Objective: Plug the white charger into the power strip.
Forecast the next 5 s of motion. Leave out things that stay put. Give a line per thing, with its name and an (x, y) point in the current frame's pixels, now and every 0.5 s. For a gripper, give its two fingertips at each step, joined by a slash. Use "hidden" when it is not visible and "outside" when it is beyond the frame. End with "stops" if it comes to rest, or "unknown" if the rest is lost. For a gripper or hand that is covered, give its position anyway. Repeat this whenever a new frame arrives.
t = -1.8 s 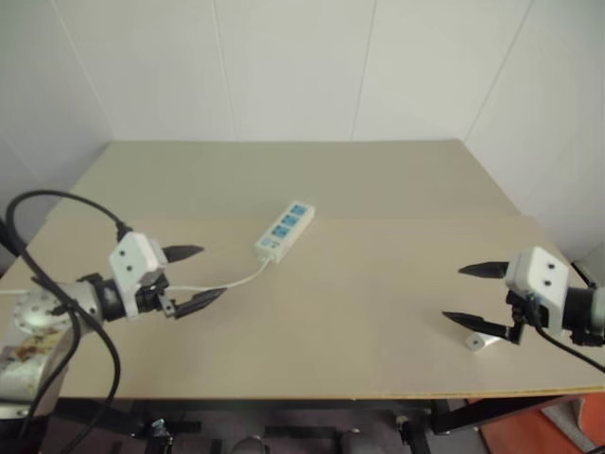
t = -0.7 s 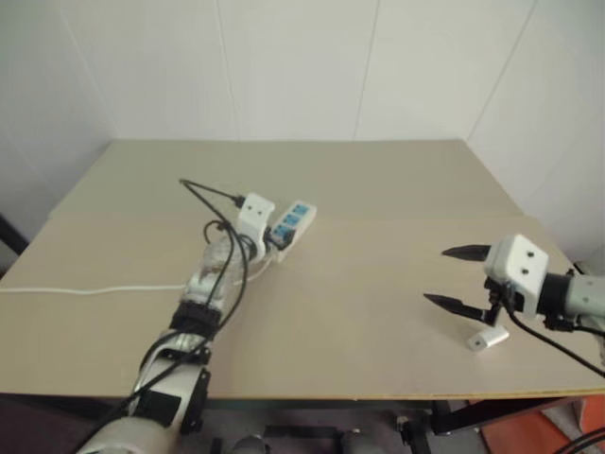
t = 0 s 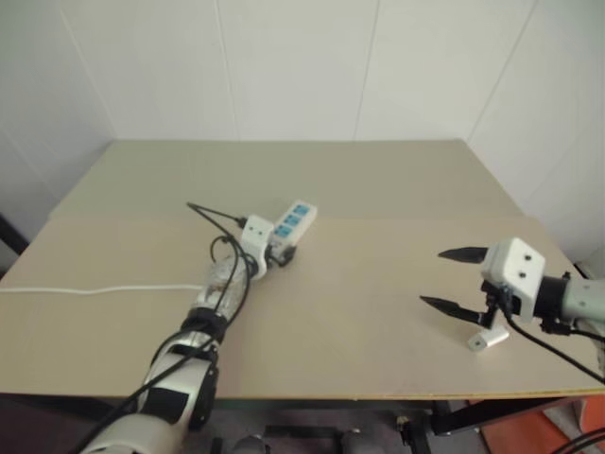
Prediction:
white power strip with blue sockets: (289, 231) (292, 233) (295, 236) (310, 253) (328, 305) (335, 324) (337, 327) (337, 327) (337, 327) (334, 325) (332, 323)
white charger: (488, 339) (488, 339) (488, 339) (488, 339) (488, 339) (488, 339) (488, 339) (488, 339) (488, 339) hidden (428, 298)
left gripper: (265, 237)/(296, 246) (272, 240)/(297, 250) (274, 241)/(298, 252) (286, 253)/(306, 271) (300, 291)/(309, 324) (306, 304)/(311, 342) (307, 306)/(312, 345) (306, 305)/(312, 344) stops
right gripper: (438, 254)/(420, 296) (435, 254)/(417, 297) (432, 253)/(414, 296) (432, 253)/(414, 296) (439, 258)/(423, 302) (460, 277)/(454, 324) (473, 302)/(485, 349) (474, 313)/(494, 362) (467, 315)/(485, 365) (472, 325)/(485, 354) (437, 308)/(443, 326)

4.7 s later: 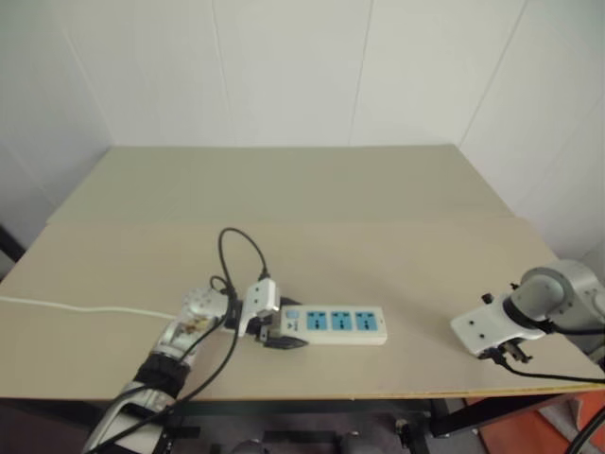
white charger: hidden (428, 298) (347, 263) (323, 287) (309, 294) (311, 298) (314, 300) (316, 300) (312, 302) (307, 303) (307, 302)
left gripper: (303, 305)/(309, 342) (302, 303)/(307, 340) (302, 301)/(307, 338) (302, 301)/(307, 338) (301, 301)/(307, 338) (301, 301)/(307, 338) (301, 301)/(306, 338) (300, 301)/(306, 338) (296, 301)/(302, 339) (291, 302)/(298, 340) (285, 298)/(290, 338)
right gripper: (476, 329)/(486, 348) (410, 293)/(414, 311) (336, 253)/(331, 269) (313, 277)/(308, 293) (299, 284)/(293, 299) (301, 287)/(296, 303) (304, 288)/(301, 305) (306, 289)/(302, 306) (303, 289)/(300, 306) (305, 288)/(301, 316) (323, 281)/(318, 317)

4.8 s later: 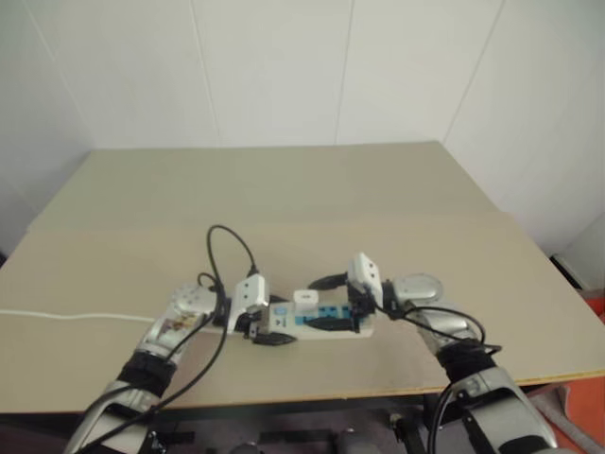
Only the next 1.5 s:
left gripper: (290, 302)/(298, 340) (277, 292)/(279, 335) (236, 288)/(241, 331) (208, 289)/(219, 331)
right gripper: (307, 287)/(302, 323) (346, 273)/(340, 308) (408, 271)/(399, 306) (449, 278)/(437, 313)

